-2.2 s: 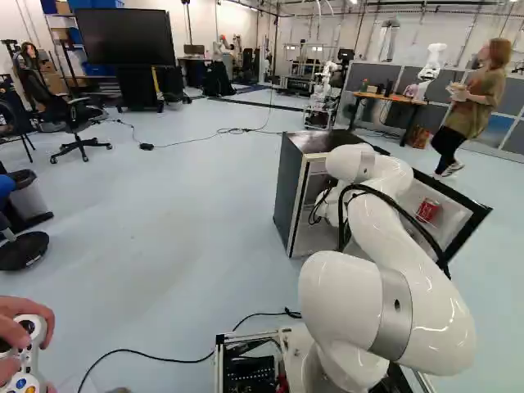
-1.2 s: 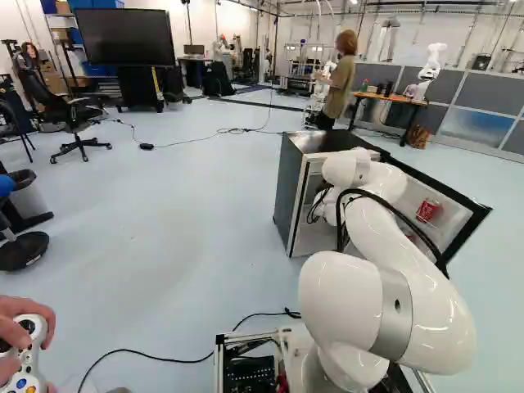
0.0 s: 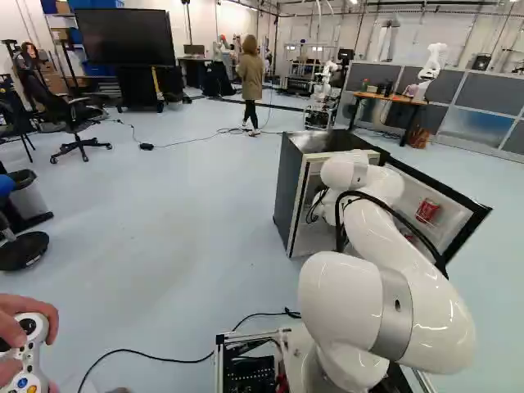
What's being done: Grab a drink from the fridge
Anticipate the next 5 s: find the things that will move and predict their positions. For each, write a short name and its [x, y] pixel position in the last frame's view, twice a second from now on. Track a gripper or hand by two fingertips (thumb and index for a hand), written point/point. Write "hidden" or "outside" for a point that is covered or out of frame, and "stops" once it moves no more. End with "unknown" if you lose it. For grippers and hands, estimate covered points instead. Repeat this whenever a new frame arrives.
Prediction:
human hand: [24, 341]/[49, 343] [23, 342]/[49, 343] [22, 345]/[49, 343] [22, 347]/[49, 344] [22, 348]/[49, 346] [21, 349]/[48, 347] [23, 347]/[48, 346] [25, 347]/[47, 346] [21, 348]/[45, 346] [18, 348]/[43, 345] [16, 349]/[44, 345]

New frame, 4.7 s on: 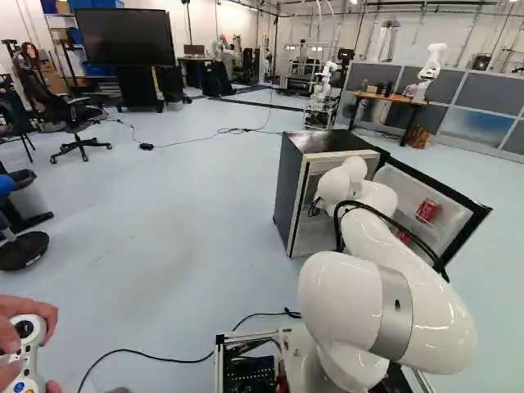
human hand: [16, 349]/[43, 345] [16, 349]/[44, 346] [16, 350]/[46, 347] [9, 358]/[42, 351] [11, 354]/[39, 342] [12, 352]/[40, 346] [12, 352]/[39, 349] [7, 359]/[33, 354] [2, 364]/[27, 362] [0, 372]/[22, 369] [0, 385]/[16, 384]

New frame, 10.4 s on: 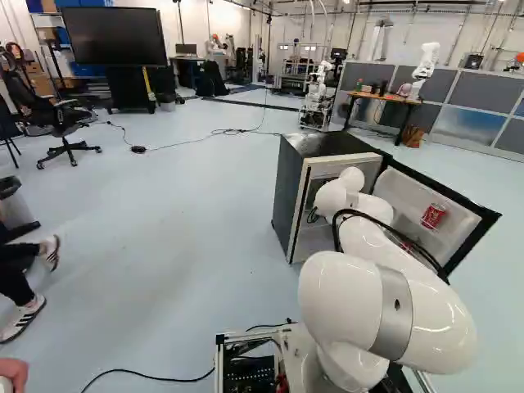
human hand: [0, 391]/[18, 391] [0, 383]/[26, 381] [0, 369]/[33, 367] [0, 368]/[38, 365] [0, 368]/[43, 364] [0, 368]/[41, 365] [0, 368]/[39, 366] [0, 368]/[38, 366] [0, 370]/[37, 367] [2, 368]/[39, 364] [4, 367]/[42, 361]

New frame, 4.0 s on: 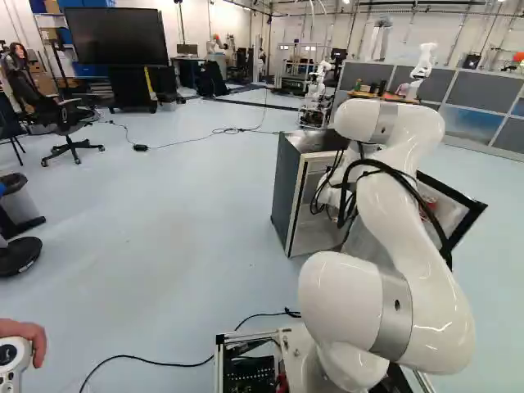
human hand: [0, 370]/[37, 367] [2, 368]/[39, 364] [4, 367]/[42, 361] [6, 365]/[44, 359] [11, 364]/[46, 358] [15, 362]/[48, 358] [18, 361]/[49, 357] [21, 359]/[50, 356] [24, 358]/[51, 355] [27, 356]/[52, 354] [28, 356]/[52, 354]
robot's right gripper: [330, 190]/[339, 192] [327, 189]/[336, 191] [328, 189]/[337, 191] [329, 183]/[339, 185] [331, 177]/[341, 179] [333, 170]/[343, 172] [334, 163]/[345, 165] [334, 155]/[345, 156] [333, 146]/[344, 147] [330, 138]/[341, 139] [325, 135]/[335, 136]

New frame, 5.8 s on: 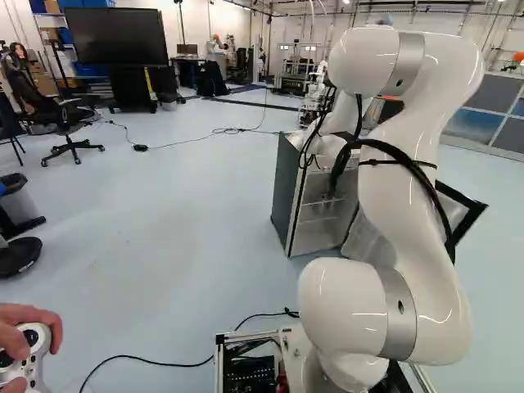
human hand: [25, 356]/[54, 353] [22, 358]/[56, 352] [9, 363]/[57, 352] [5, 368]/[57, 352] [5, 373]/[56, 353] [4, 377]/[51, 359] [1, 386]/[47, 374] [0, 391]/[47, 391] outside outside outside
robot's right gripper: [315, 137]/[325, 138] [313, 139]/[325, 140] [306, 138]/[332, 141] [309, 141]/[336, 144] [316, 139]/[345, 142] [329, 133]/[360, 137] [342, 125]/[374, 130] [354, 124]/[386, 129] [365, 124]/[398, 130] [376, 125]/[409, 131] [387, 125]/[421, 132]

